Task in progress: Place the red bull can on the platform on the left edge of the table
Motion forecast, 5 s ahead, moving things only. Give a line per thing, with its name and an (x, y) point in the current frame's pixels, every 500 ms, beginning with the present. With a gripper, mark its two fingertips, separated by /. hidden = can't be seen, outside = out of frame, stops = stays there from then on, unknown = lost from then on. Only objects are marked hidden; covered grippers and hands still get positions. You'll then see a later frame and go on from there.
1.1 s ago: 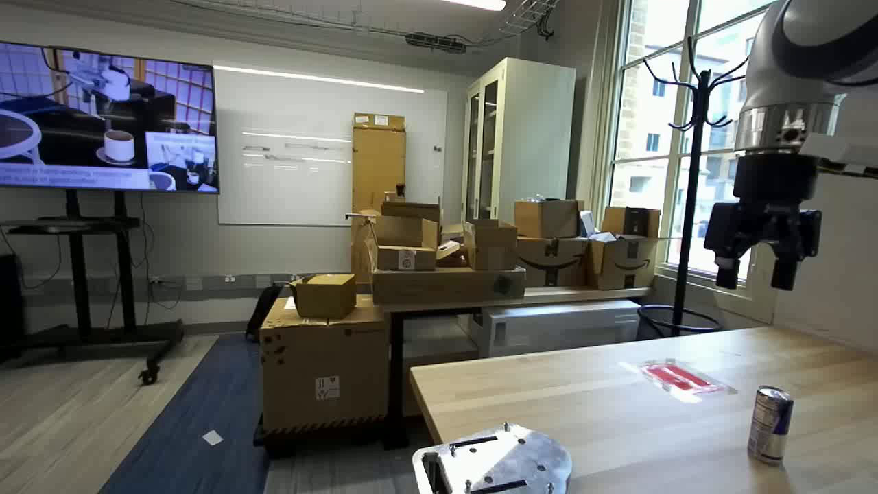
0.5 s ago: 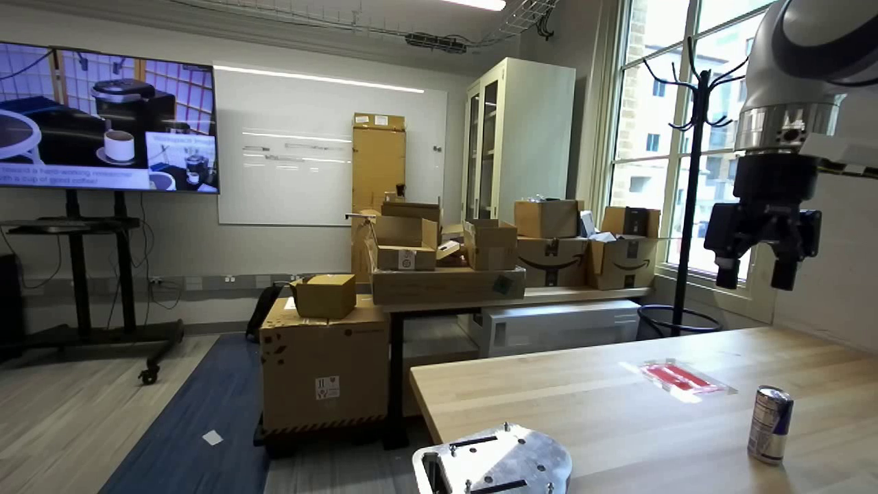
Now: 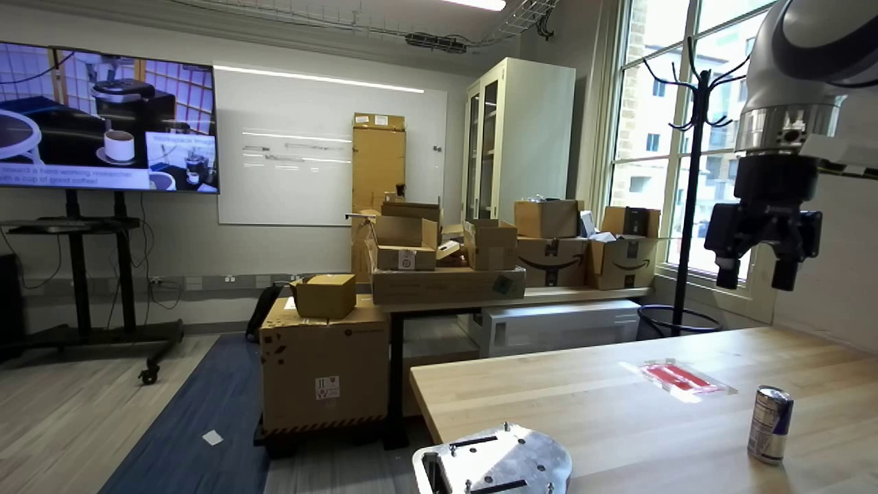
gripper: (777, 287)/(729, 287) (783, 291)/(731, 284) (816, 301)/(758, 292) (835, 337)/(775, 328) (823, 367)/(765, 356) (794, 381)/(740, 371) (789, 394)/(736, 385) (797, 395)/(743, 384) (790, 407)/(734, 395) (801, 422)/(744, 411) (797, 421)/(741, 411)

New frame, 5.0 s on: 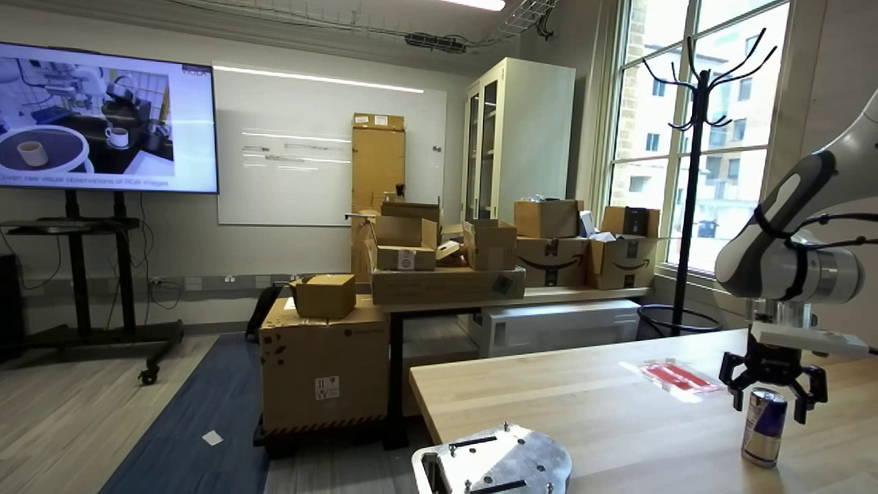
red bull can: (764, 428) (761, 426) (752, 413) (704, 396) (630, 380) (572, 385) (532, 400) (510, 411) (501, 419) stops
gripper: (797, 421)/(741, 411) (789, 424)/(743, 416) (778, 417)/(745, 411) (728, 372)/(699, 369) (640, 363)/(616, 364) (584, 371)/(562, 378) (544, 385)/(524, 396) (522, 397)/(502, 407) (513, 405)/(493, 414) (520, 393)/(486, 408) (532, 328)/(497, 337)

